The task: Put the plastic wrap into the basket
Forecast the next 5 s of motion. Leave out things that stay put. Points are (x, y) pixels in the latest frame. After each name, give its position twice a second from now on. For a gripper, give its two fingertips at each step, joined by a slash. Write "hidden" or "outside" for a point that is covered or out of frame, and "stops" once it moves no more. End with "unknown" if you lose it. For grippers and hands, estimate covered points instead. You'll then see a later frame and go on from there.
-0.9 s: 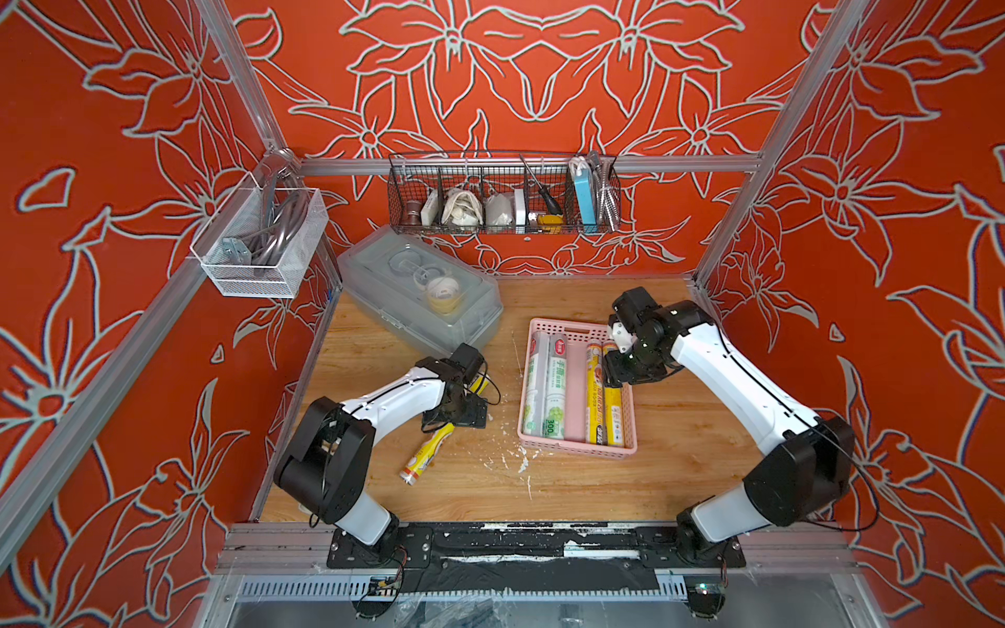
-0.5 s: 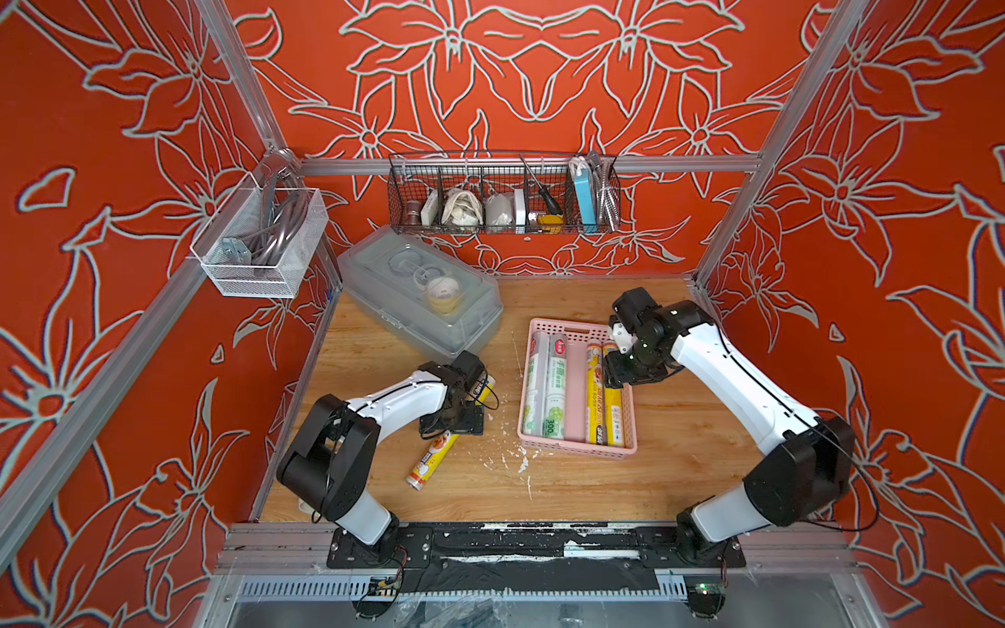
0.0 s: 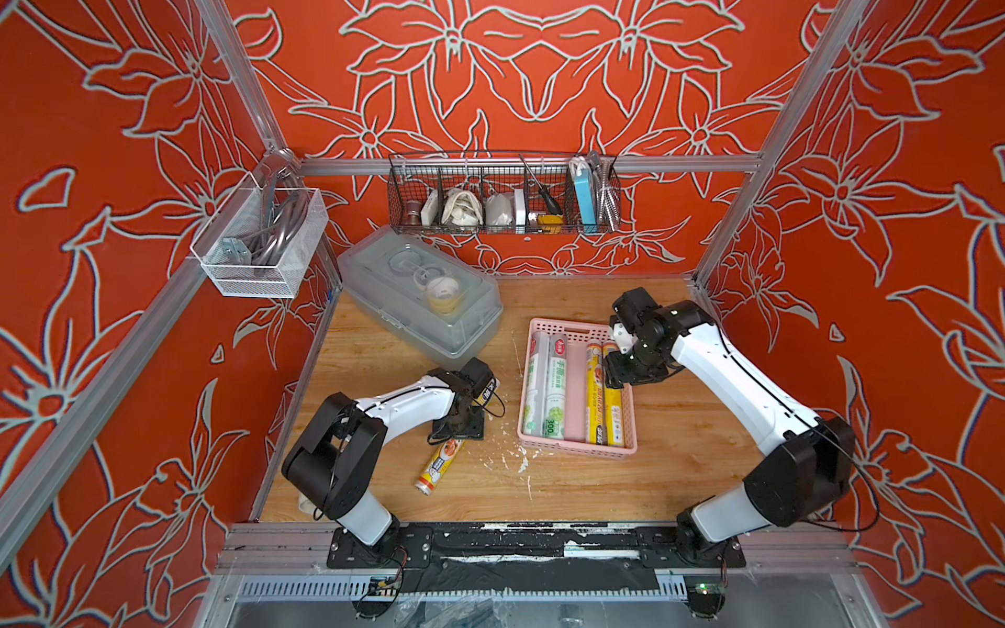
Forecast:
yellow plastic wrap roll: (458, 435) (463, 440) (471, 429) (503, 387) (552, 370) (567, 380) (576, 389) stops
robot's left gripper: (448, 435)/(475, 435) (457, 437)/(474, 437) (464, 427)/(480, 427) (495, 371)/(511, 370) (556, 362)/(572, 363) (564, 372)/(580, 372) (573, 390)/(588, 390) (571, 391)/(589, 391) (569, 392)/(588, 392) (552, 351)/(578, 356) (473, 333)/(514, 343)
robot's right gripper: (610, 384)/(634, 381) (611, 384)/(636, 381) (613, 383)/(638, 379) (632, 387)/(658, 386) (638, 385)/(664, 386) (638, 386)/(664, 387) (640, 384)/(666, 385) (641, 384)/(666, 386) (641, 383)/(667, 385) (647, 368)/(679, 371) (655, 361)/(699, 366)

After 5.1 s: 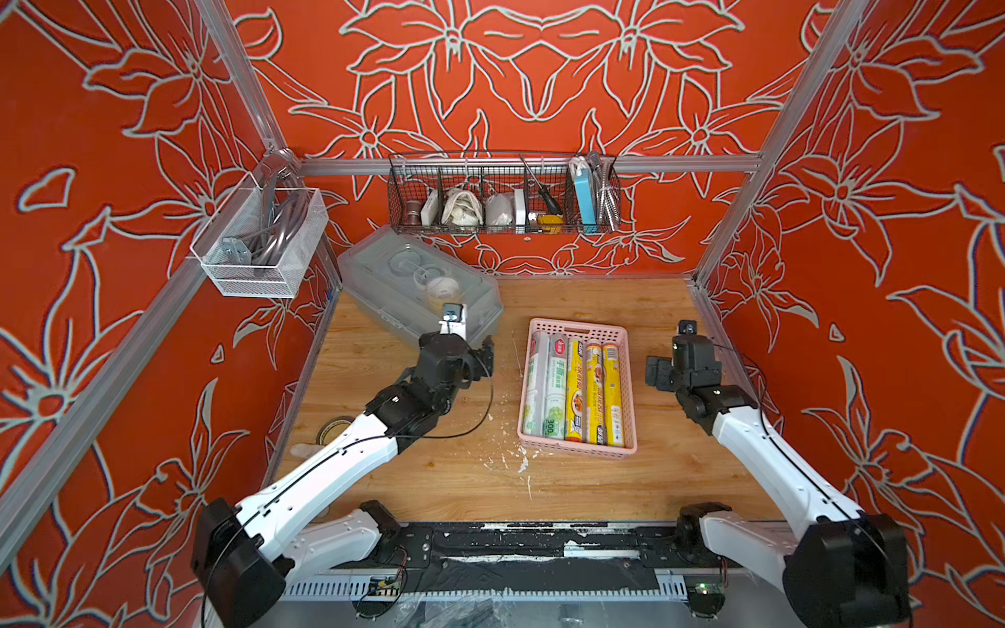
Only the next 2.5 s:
robot's left gripper: (448, 333)/(491, 339) (380, 367)/(420, 357) (368, 374)/(405, 361) (372, 381)/(410, 370) (380, 383)/(416, 376) (384, 376)/(420, 370)

